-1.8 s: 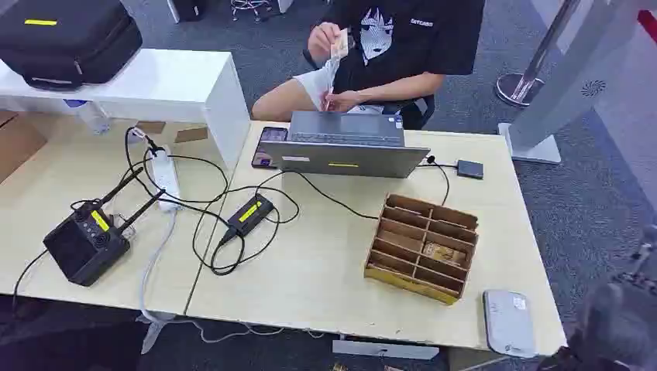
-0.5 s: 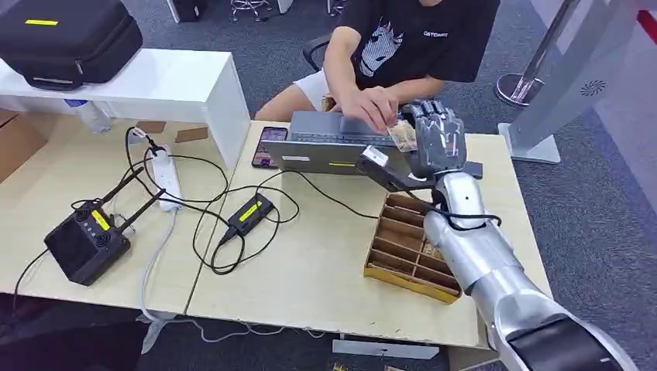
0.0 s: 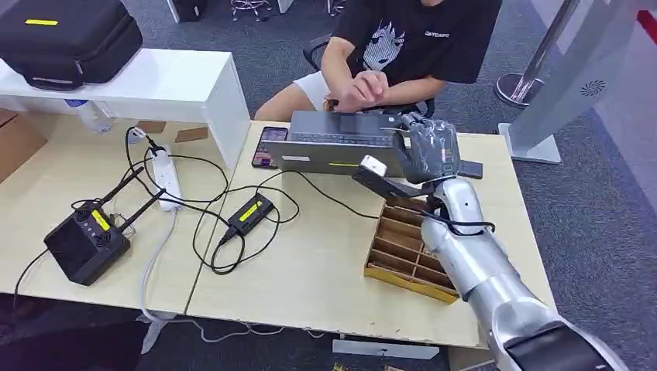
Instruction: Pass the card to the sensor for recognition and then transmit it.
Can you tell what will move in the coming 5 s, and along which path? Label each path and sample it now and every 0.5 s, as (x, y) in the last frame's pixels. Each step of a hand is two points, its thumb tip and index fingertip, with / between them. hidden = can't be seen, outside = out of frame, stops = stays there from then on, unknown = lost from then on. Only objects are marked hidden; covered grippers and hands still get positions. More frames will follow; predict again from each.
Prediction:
tan printed card: (396, 129) (401, 169) (462, 217) (528, 247) (536, 262) (506, 296) (500, 306) (500, 306) (504, 266) (465, 141) (425, 39)
robot hand: (397, 134)/(403, 123) (399, 175)/(404, 163) (458, 222)/(463, 211) (521, 252)/(527, 242) (530, 266)/(538, 256) (499, 295)/(505, 286) (494, 304)/(499, 295) (493, 304)/(498, 295) (499, 268)/(503, 257) (463, 146)/(467, 131) (425, 47)/(430, 28)
human hand on the left: (376, 99)/(385, 95) (345, 97)/(345, 103) (341, 99)/(337, 108) (344, 101)/(339, 110) (344, 98)/(336, 108) (340, 94)/(330, 103) (340, 93)/(328, 102) (340, 92)/(328, 102) (340, 93)/(329, 103) (340, 94)/(329, 104) (348, 83)/(337, 91)
human hand on the right: (328, 97)/(330, 108) (331, 100)/(330, 109) (341, 103)/(337, 111) (345, 105)/(340, 112) (341, 105)/(336, 112) (334, 102)/(329, 109) stops

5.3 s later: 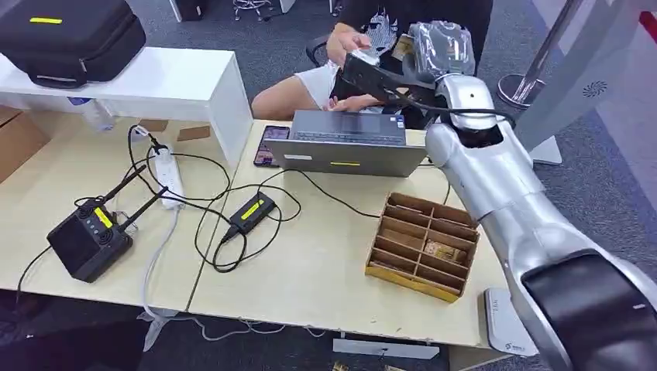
tan printed card: (406, 47) (397, 80) (396, 74) (424, 64) (410, 72) (419, 70) (395, 69) (359, 71) (327, 82) (330, 80) (333, 80)
robot hand: (409, 58)/(414, 37) (399, 94)/(399, 73) (361, 121)/(365, 74) (356, 191)/(382, 111) (404, 302)/(449, 215) (406, 296)/(453, 223) (385, 306)/(401, 242) (374, 307)/(362, 247) (381, 297)/(366, 241) (388, 290)/(378, 235) (397, 285)/(391, 243)
human hand on the left: (368, 44)/(361, 49) (395, 76)/(391, 92) (395, 71)/(391, 82) (418, 65)/(418, 73) (404, 71)/(401, 79) (414, 70)/(411, 78) (391, 68)/(387, 76) (357, 68)/(351, 75) (330, 78)/(321, 85) (337, 77)/(323, 87) (342, 77)/(324, 89)
human hand on the right: (336, 102)/(330, 110) (339, 102)/(333, 109) (345, 80)/(339, 87) (349, 49)/(342, 54) (348, 47)/(341, 52) (350, 44)/(343, 48) (348, 51)/(341, 56) (339, 67)/(333, 72) (327, 85)/(322, 92) stops

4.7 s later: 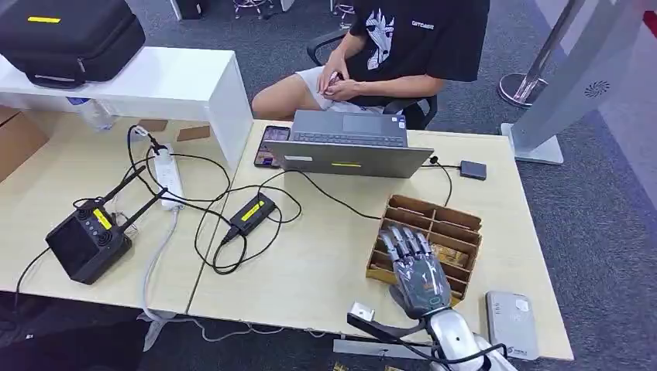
robot hand: (391, 288)/(383, 234) (401, 282)/(396, 248) (406, 277)/(403, 256) (404, 280)/(401, 245) (400, 289)/(394, 231) (389, 290)/(380, 233) (381, 288)/(371, 239) (384, 276)/(377, 258) (385, 274)/(381, 258) (380, 270)/(375, 252) (378, 259)/(372, 221)

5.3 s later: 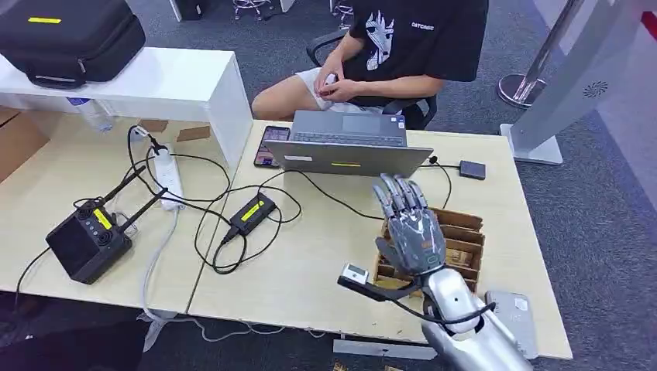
tan printed card: (327, 90) (328, 97) (328, 97) (328, 96) (327, 95) (331, 98) stops
brown printed card: hidden hidden hidden hidden hidden hidden hidden hidden (417, 218) (416, 209) (415, 169)
robot hand: (378, 241)/(375, 187) (393, 204)/(388, 146) (395, 208)/(394, 152) (395, 219)/(401, 160) (396, 221)/(404, 163) (404, 231)/(407, 174) (413, 241)/(409, 184) (415, 236)/(409, 191) (419, 224)/(418, 213) (416, 215)/(415, 204) (426, 176)/(425, 165)
human hand on the left: (340, 79)/(319, 89) (342, 75)/(325, 87) (366, 90)/(364, 100) (365, 102)/(370, 110) (366, 105)/(374, 111) (366, 106)/(373, 112) (365, 107)/(373, 113) (363, 94)/(366, 100) stops

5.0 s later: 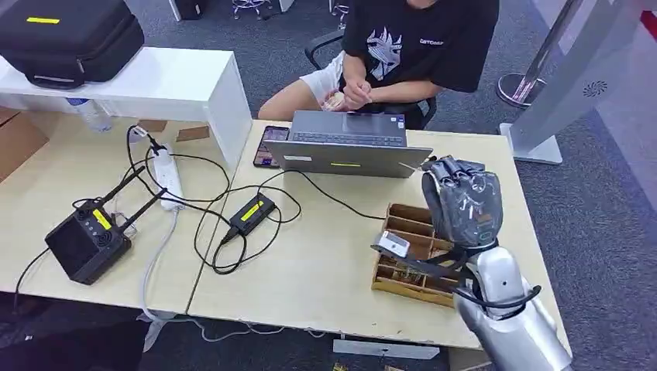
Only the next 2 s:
brown printed card: (415, 169) (416, 57) (413, 46) (311, 78) (322, 88)
robot hand: (426, 176)/(425, 165) (424, 61)/(427, 40) (416, 61)/(417, 36) (420, 78)/(465, 7) (421, 191)/(472, 135)
human hand on the left: (364, 94)/(371, 100) (412, 51)/(418, 79) (402, 40)/(411, 53) (313, 72)/(311, 83) (334, 79)/(323, 90)

